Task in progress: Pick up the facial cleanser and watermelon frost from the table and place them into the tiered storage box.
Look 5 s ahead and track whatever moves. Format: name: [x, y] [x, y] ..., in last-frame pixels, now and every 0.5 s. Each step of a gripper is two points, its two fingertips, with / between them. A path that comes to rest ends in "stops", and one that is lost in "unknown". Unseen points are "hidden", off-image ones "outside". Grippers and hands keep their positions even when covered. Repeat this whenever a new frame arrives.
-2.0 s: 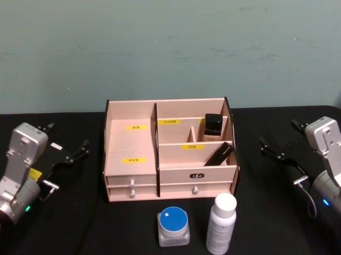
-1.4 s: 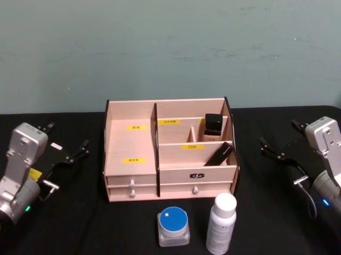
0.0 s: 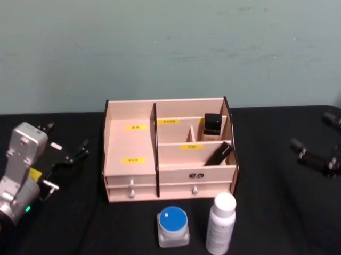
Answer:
white bottle: [221, 224] [221, 224] [221, 224] [221, 224] [221, 224] [221, 224] [221, 224] [221, 224] [221, 224] [219, 218] [210, 166]
robot's right gripper: [296, 140]/[327, 116] [251, 188]/[275, 160] [236, 202]/[257, 171] [230, 210]/[249, 179] [224, 221]/[241, 190] [218, 234]/[234, 203] [212, 232]/[228, 202] [211, 232]/[227, 202] [213, 226]/[224, 205] [213, 224]/[224, 205] [202, 172]/[214, 154]

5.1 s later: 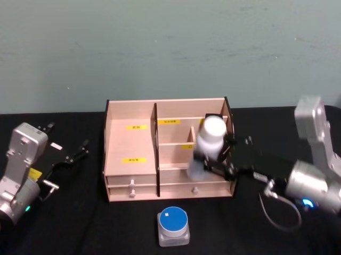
white bottle: [207, 149] [192, 109] [183, 108] [181, 108] [180, 113] [176, 121] [177, 127] stops
robot's right gripper: [198, 149]/[210, 132] [184, 108]/[197, 94] [170, 108]/[183, 95] [173, 107]/[186, 94] [172, 112]/[184, 99] [168, 118]/[180, 106] [166, 120]/[184, 101] [189, 98]/[210, 73] [179, 156]/[196, 125] [168, 214]/[181, 180] [172, 229]/[184, 195]

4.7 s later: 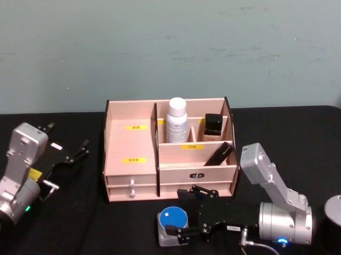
clear jar with blue lid: [174, 227] [174, 227] [174, 227] [174, 227] [174, 227] [174, 227] [175, 227] [176, 227] [176, 224] [171, 213] [160, 181]
robot's right gripper: [168, 225]/[180, 191] [173, 230]/[186, 197] [169, 228]/[181, 196] [162, 230]/[174, 198] [159, 232]/[171, 201] [159, 233]/[170, 203] [159, 230]/[169, 205] [163, 230]/[172, 207] [164, 230]/[173, 207] [157, 215]/[166, 191] [144, 185]/[154, 161]

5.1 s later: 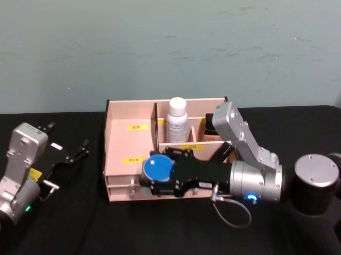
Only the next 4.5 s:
clear jar with blue lid: [158, 174] [148, 164] [139, 153] [134, 149] [134, 150] stops
robot's right gripper: [142, 177]/[153, 153] [135, 149]/[147, 128] [121, 150]/[132, 128] [120, 149]/[131, 129] [119, 151]/[132, 129] [120, 147]/[136, 119] [147, 115]/[168, 85] [239, 83]/[270, 66] [250, 110]/[280, 99] [252, 108]/[282, 97]

